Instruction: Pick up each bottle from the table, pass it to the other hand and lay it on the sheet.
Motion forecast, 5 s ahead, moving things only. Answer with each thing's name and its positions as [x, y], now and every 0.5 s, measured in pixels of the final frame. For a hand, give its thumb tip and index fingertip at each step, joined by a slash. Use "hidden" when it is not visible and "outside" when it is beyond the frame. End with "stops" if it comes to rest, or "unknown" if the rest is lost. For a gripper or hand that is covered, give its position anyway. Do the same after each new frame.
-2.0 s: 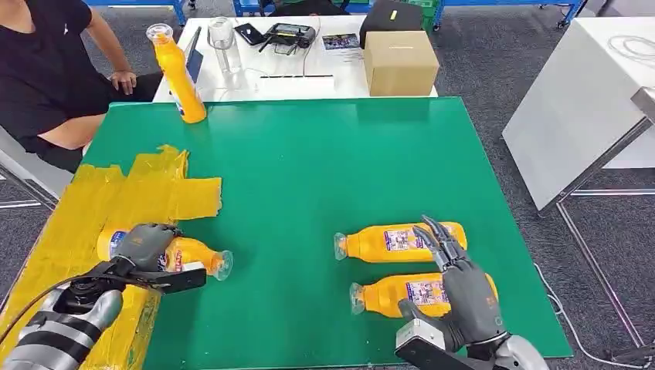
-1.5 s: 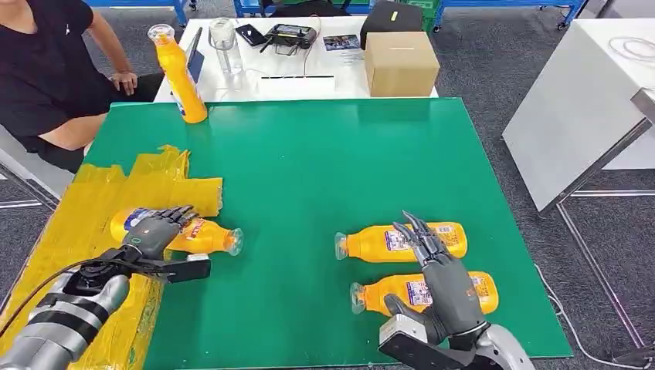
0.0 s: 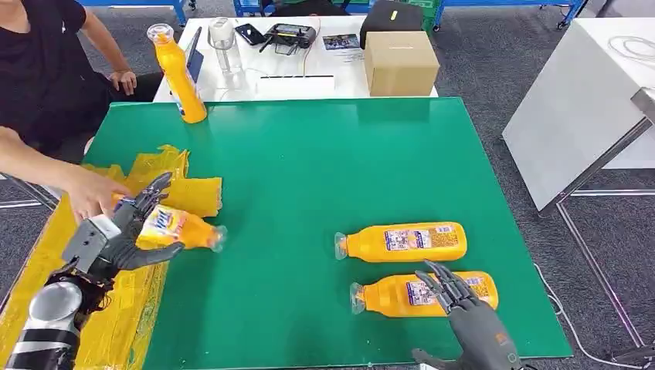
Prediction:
orange juice bottle: [164, 224] [135, 168] [142, 118] [149, 79] stops
orange juice bottle: [426, 294] [426, 294] [426, 294] [426, 294] [426, 294] [426, 294] [426, 295] [425, 296] [425, 297] [410, 263] [398, 223]
left robot hand: [182, 245]/[170, 174] [131, 243]/[172, 167] [124, 221]/[180, 165] [118, 200]/[187, 163] [123, 190]/[194, 155] [129, 181]/[203, 148] [138, 172]/[212, 141] [151, 161]/[224, 132] [163, 149]/[234, 124] [161, 167]/[223, 138] [172, 189]/[219, 149]
right robot hand: [416, 354]/[417, 272] [438, 364]/[432, 287] [455, 345]/[455, 279] [469, 325]/[476, 271] [466, 309]/[476, 261] [454, 305]/[461, 254] [443, 307]/[445, 257] [436, 314]/[430, 267] [430, 319]/[419, 275] [411, 294]/[416, 246] [393, 258]/[413, 210]
human hand on the left: [130, 192]/[113, 217] [102, 147]/[96, 187] [128, 122]/[137, 152] [137, 90]/[152, 105] [101, 55]/[97, 44] outside outside outside outside outside outside

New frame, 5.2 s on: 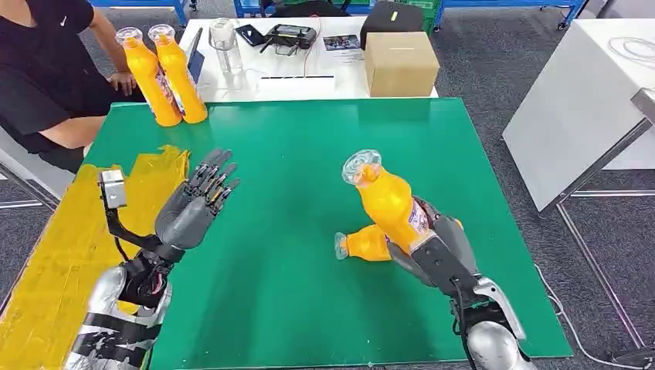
orange juice bottle: [397, 212] [363, 202] [330, 193] [295, 198] [279, 206] [276, 208] [274, 210] [274, 211] [242, 189] [172, 169] [161, 189]
left robot hand: [182, 194]/[223, 150] [210, 203]/[239, 153] [238, 212]/[256, 155] [260, 209]/[267, 145] [267, 200]/[266, 144] [266, 194]/[258, 154] [266, 188]/[252, 162] [269, 187]/[255, 162] [253, 172]/[230, 143] [210, 185]/[199, 139] [204, 210]/[205, 169]
right robot hand: [389, 245]/[413, 199] [360, 240]/[381, 192] [331, 234]/[349, 184] [304, 239]/[315, 188] [291, 244]/[300, 194] [286, 245]/[296, 196] [282, 247]/[293, 197] [281, 252]/[293, 196] [294, 251]/[309, 194] [336, 258]/[347, 200] [353, 269]/[360, 206]

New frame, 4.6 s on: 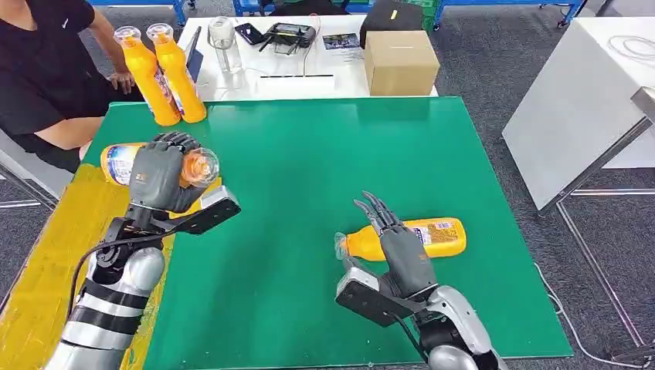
orange juice bottle: [157, 166] [163, 195] [162, 205] [160, 216] [160, 223] [160, 225] [160, 229] [116, 138] [85, 67] [99, 72] [113, 78]
left robot hand: [201, 189]/[192, 139] [205, 216]/[209, 177] [203, 224]/[209, 189] [201, 232]/[209, 202] [200, 238]/[211, 207] [203, 240]/[215, 199] [154, 190]/[203, 167] [144, 178]/[203, 157] [138, 165]/[204, 148] [148, 155]/[212, 139] [157, 144]/[220, 131]
right robot hand: [346, 260]/[355, 201] [355, 271]/[361, 207] [354, 265]/[358, 202] [352, 258]/[355, 196] [350, 252]/[353, 191] [348, 246]/[351, 186] [381, 264]/[389, 207] [403, 263]/[413, 214] [421, 262]/[431, 219] [417, 262]/[424, 220] [414, 262]/[417, 220]
human hand on the left: outside outside outside outside outside [113, 71]/[122, 79] [121, 188]/[104, 225] [105, 138]/[111, 161] [92, 97]/[117, 109] outside outside

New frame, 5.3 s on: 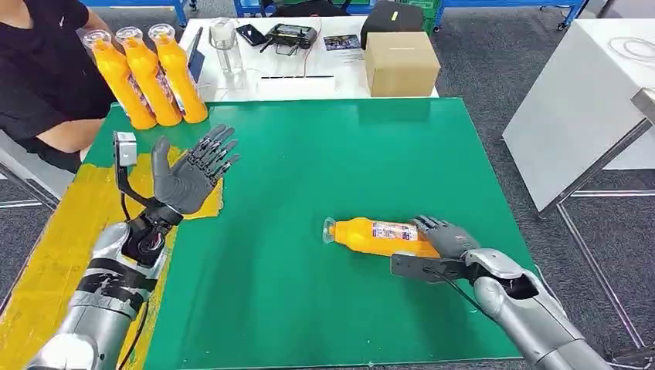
orange juice bottle: [390, 238] [394, 260] [396, 274] [395, 276] [395, 273] [392, 250] [375, 228] [348, 206] [321, 184] [295, 195] [268, 207]
left robot hand: [163, 138]/[225, 126] [176, 130]/[239, 119] [183, 124]/[247, 115] [184, 121]/[248, 112] [180, 121]/[244, 112] [159, 130]/[222, 117] [171, 155]/[224, 129] [204, 190]/[243, 146] [237, 225]/[262, 163] [250, 228]/[269, 162] [262, 232]/[276, 162]
right robot hand: [411, 263]/[412, 221] [424, 281]/[421, 241] [432, 293]/[427, 253] [431, 294]/[427, 253] [429, 294]/[428, 252] [424, 290]/[428, 244] [405, 280]/[413, 229] [376, 266]/[389, 209] [347, 251]/[364, 190] [327, 257]/[340, 198] [307, 262]/[315, 206]

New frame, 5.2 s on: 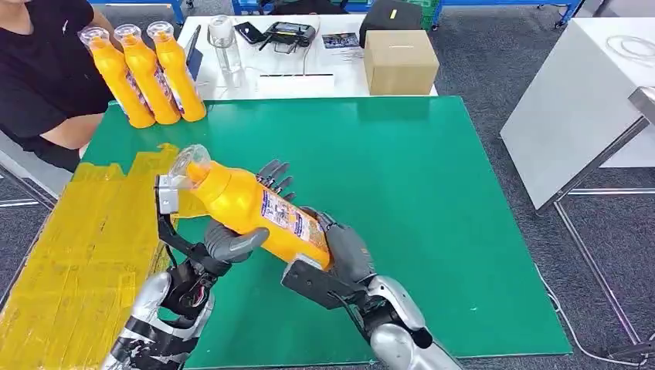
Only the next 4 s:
orange juice bottle: [258, 212] [250, 207] [243, 203] [226, 198] [176, 192] [166, 203] [160, 219] [159, 224] [164, 222]
left robot hand: [267, 233]/[278, 162] [266, 229]/[269, 165] [264, 226]/[259, 168] [251, 222]/[241, 170] [190, 219]/[194, 169] [182, 229]/[188, 184] [176, 242]/[185, 201] [171, 241]/[179, 199] [169, 235]/[174, 188]
right robot hand: [299, 264]/[305, 210] [303, 268]/[313, 209] [307, 273]/[321, 208] [331, 277]/[346, 207] [434, 277]/[438, 205] [452, 275]/[453, 201] [449, 261]/[449, 187] [448, 247]/[447, 173] [448, 240]/[446, 165]

